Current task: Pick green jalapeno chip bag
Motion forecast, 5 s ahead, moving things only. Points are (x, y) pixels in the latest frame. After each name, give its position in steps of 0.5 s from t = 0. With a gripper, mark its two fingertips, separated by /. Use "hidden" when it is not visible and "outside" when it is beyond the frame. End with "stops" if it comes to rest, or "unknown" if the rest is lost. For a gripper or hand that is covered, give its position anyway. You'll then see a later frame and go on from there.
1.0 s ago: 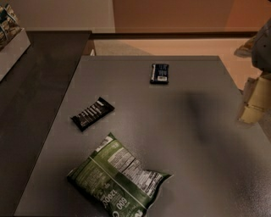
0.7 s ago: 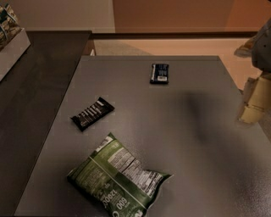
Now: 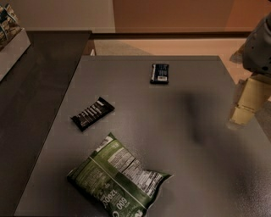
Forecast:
green jalapeno chip bag: (118, 178) (118, 178) (118, 178) (118, 178) (118, 178) (118, 178) (118, 178) (117, 174) (116, 170) (115, 152) (120, 127)
robot gripper with tan fingers: (233, 128)/(231, 59) (215, 144)/(218, 71) (189, 173)/(194, 92) (159, 199)/(167, 113) (127, 215)/(135, 131) (113, 215)/(122, 139) (111, 215)/(120, 143) (113, 204)/(119, 157) (116, 187)/(119, 173) (118, 166)/(120, 158) (126, 139)/(127, 131)

